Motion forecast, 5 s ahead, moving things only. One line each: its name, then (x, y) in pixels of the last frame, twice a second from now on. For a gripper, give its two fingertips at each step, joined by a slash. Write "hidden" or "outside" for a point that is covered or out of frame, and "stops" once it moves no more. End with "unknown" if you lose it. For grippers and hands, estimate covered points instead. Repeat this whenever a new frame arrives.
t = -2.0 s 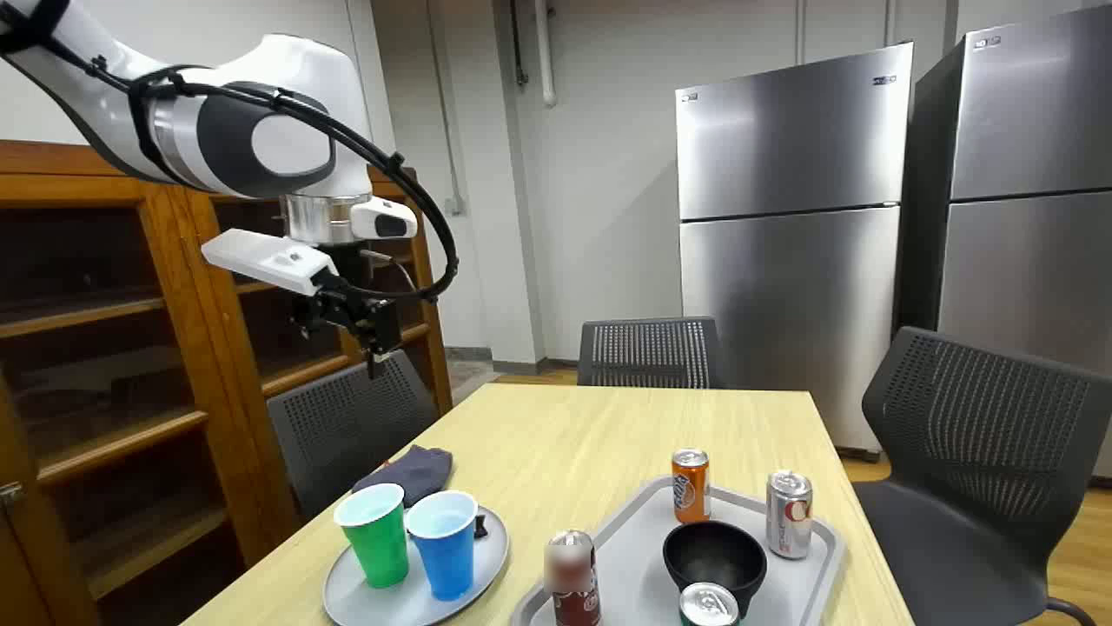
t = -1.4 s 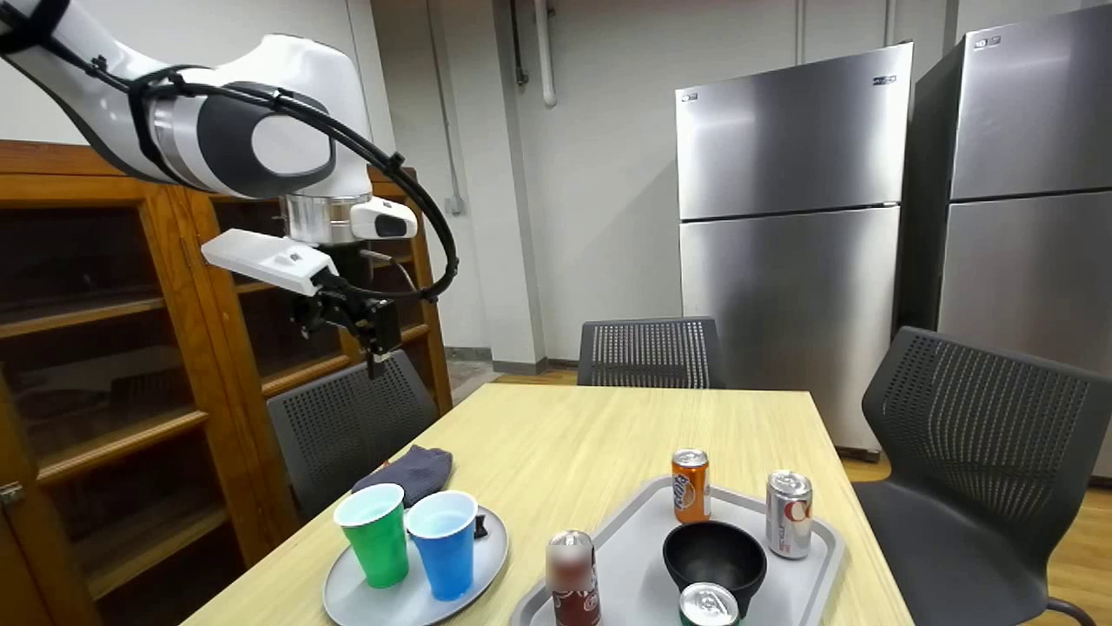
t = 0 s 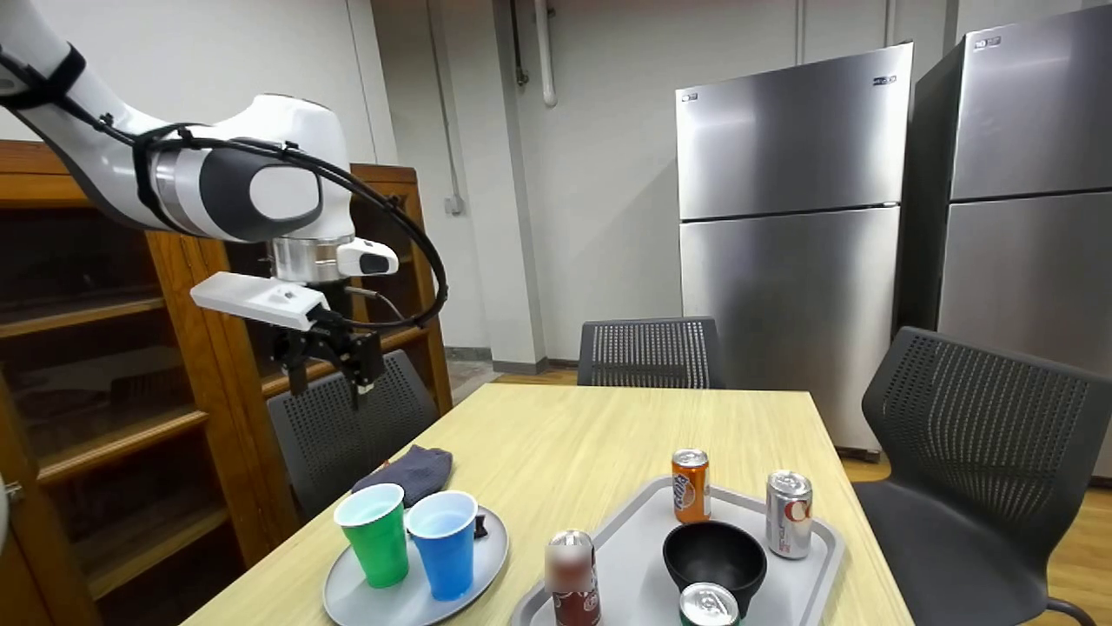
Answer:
gripper: (361, 405)/(303, 393) (369, 421)/(314, 409) (374, 439)/(325, 425) (375, 460)/(330, 444) (381, 475)/(338, 460) (373, 482)/(330, 469) (372, 491)/(330, 477) (370, 506)/(328, 492) (370, 509)/(331, 495) (375, 505)/(360, 501) (374, 497)/(371, 497)

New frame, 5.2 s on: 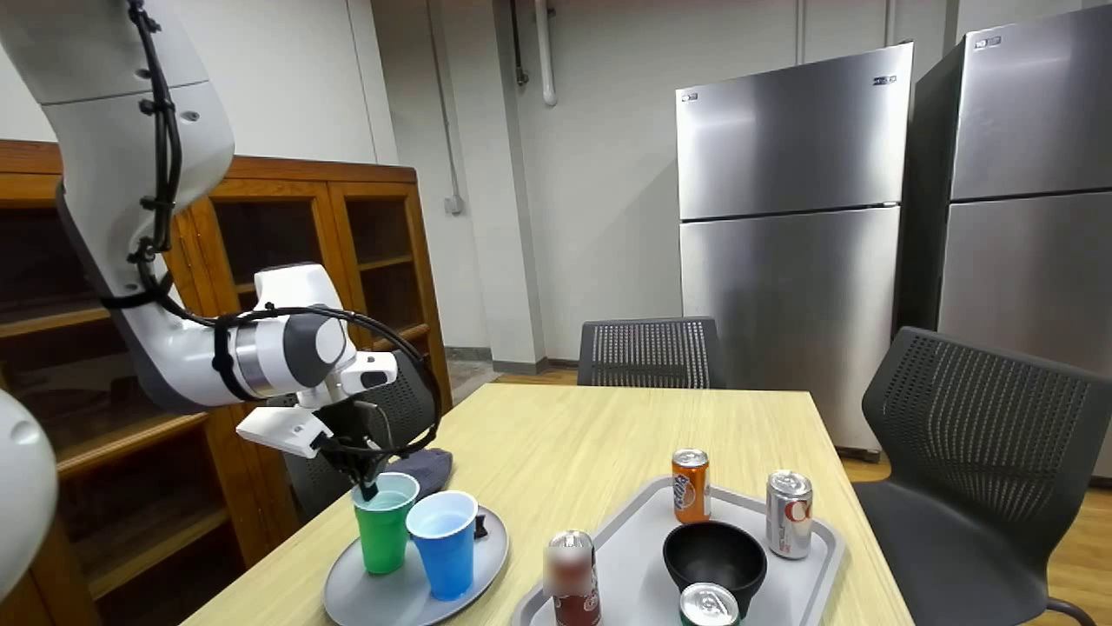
green plastic cup: (384, 522) (364, 508) (344, 494) (331, 487) (331, 491) stops
gripper: (371, 493)/(369, 493) (354, 476)/(352, 475) (327, 461)/(325, 461) (315, 465)/(313, 465) (321, 469)/(316, 469) (331, 459)/(300, 458) (346, 433)/(301, 431) (377, 423)/(332, 421) (400, 429)/(355, 428) (385, 461)/(342, 454) (378, 497)/(337, 484)

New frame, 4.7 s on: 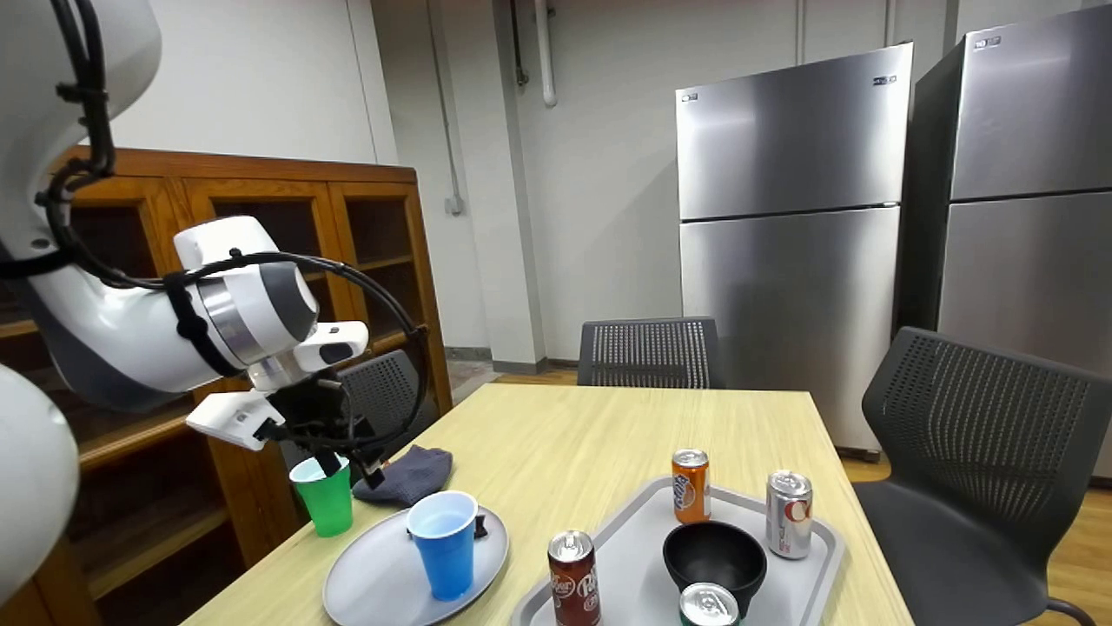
blue plastic cup: (443, 544) (443, 544) (443, 544) (443, 544) (443, 544) (443, 544) (444, 544) (450, 542) (451, 533) (458, 501) (466, 469)
gripper: (378, 479)/(335, 470) (383, 500)/(343, 487) (400, 510)/(362, 495) (411, 511)/(375, 496) (427, 505)/(392, 491) (434, 508)/(399, 495) (452, 514)/(419, 502) (447, 516)/(434, 511) (442, 515)/(441, 515) (449, 490)/(448, 490) (455, 453)/(454, 453)

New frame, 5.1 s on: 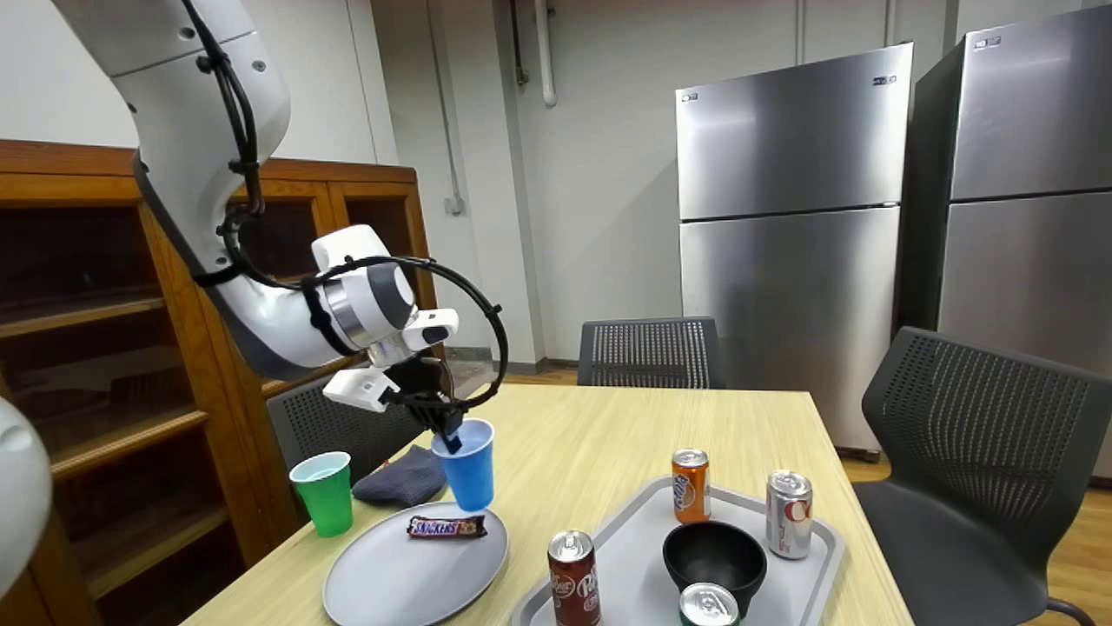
gripper: (455, 449)/(454, 449) (453, 431)/(452, 431) (458, 434)/(458, 433) (466, 440)/(465, 440) (473, 436)/(463, 435) (474, 409)/(446, 406) (465, 411)/(433, 406) (448, 435)/(412, 429) (436, 464)/(399, 456) (431, 491)/(397, 481) (432, 508)/(404, 491)

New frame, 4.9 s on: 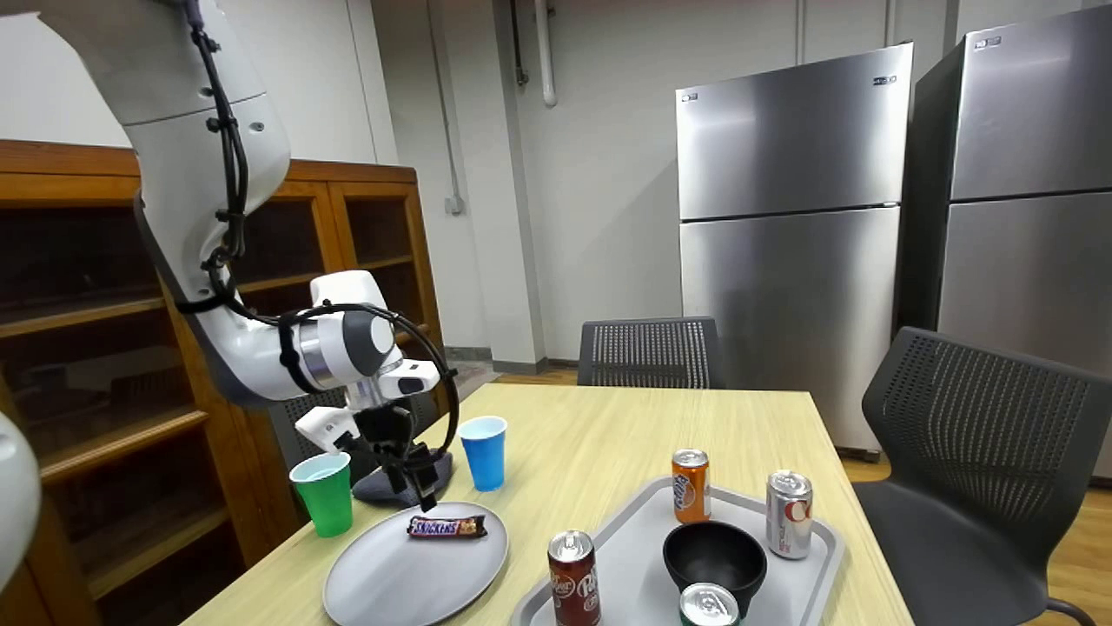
Snickers candy bar: (447, 527) (447, 527) (447, 527) (447, 527) (447, 527) (447, 527) (447, 524) (444, 521) (430, 511) (395, 507) (341, 526)
gripper: (431, 504)/(401, 490) (440, 515)/(416, 496) (445, 522)/(423, 502) (453, 529)/(434, 508) (456, 533)/(439, 510) (458, 536)/(443, 514) (456, 533)/(450, 524) (454, 528)/(452, 524) (440, 517)/(438, 512) (406, 514)/(404, 509) (362, 519)/(358, 515)

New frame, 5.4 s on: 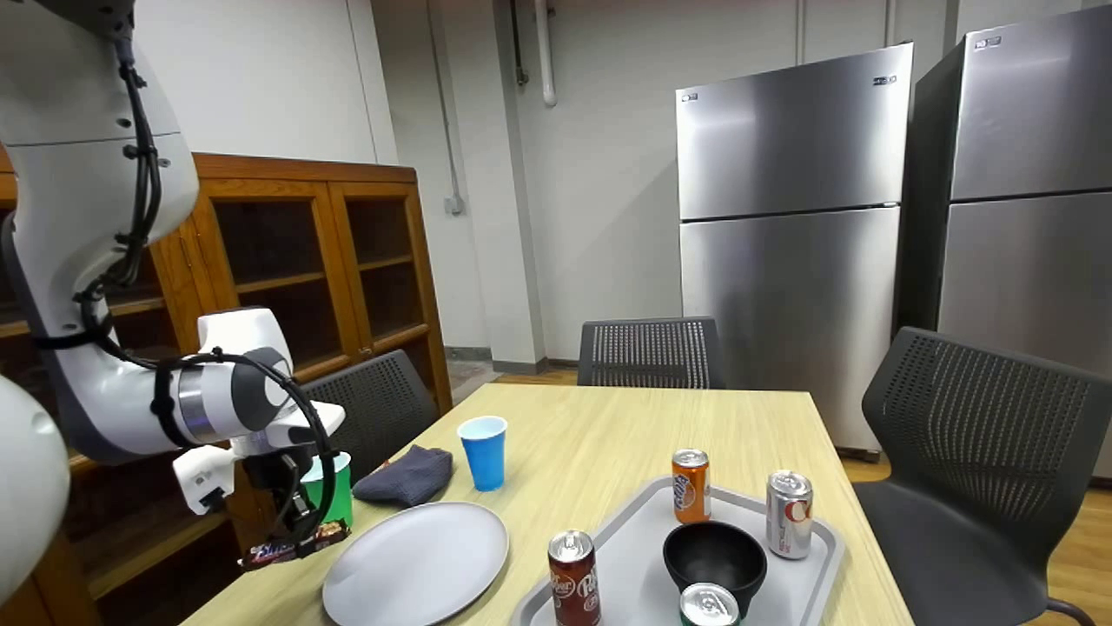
Snickers candy bar: (294, 546) (263, 558) (257, 570) (263, 580) (274, 579) (279, 585) stops
gripper: (310, 549)/(306, 545) (281, 560)/(276, 557) (274, 574)/(268, 571) (279, 582)/(273, 579) (289, 580)/(284, 578) (297, 581)/(285, 577) (305, 560)/(275, 547) (317, 528)/(285, 509) (350, 498)/(313, 480) (395, 477)/(350, 464) (448, 462)/(397, 453)

